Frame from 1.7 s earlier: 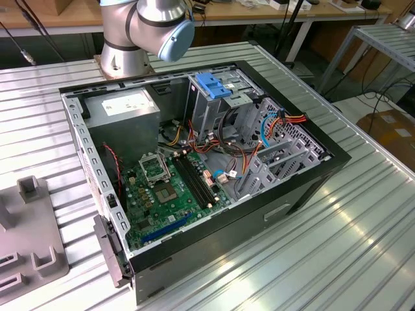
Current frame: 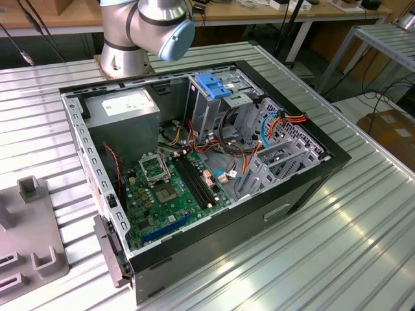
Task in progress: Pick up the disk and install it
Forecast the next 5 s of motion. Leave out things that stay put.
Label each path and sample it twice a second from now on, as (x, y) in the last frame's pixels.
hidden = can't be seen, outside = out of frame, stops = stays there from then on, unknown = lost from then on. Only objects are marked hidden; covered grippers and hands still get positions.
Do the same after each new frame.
hard disk in blue caddy: hidden hidden hidden hidden hidden hidden hidden hidden (5, 89) (8, 79) (11, 71)

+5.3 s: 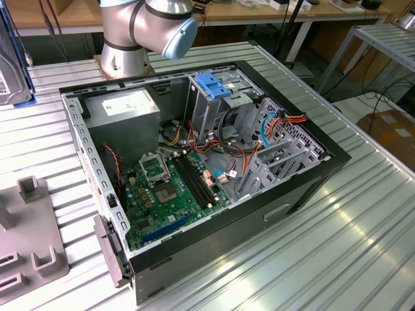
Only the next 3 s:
hard disk in blue caddy: (12, 67) (15, 62) (19, 57) (22, 55) (25, 54) (29, 53) (33, 51)

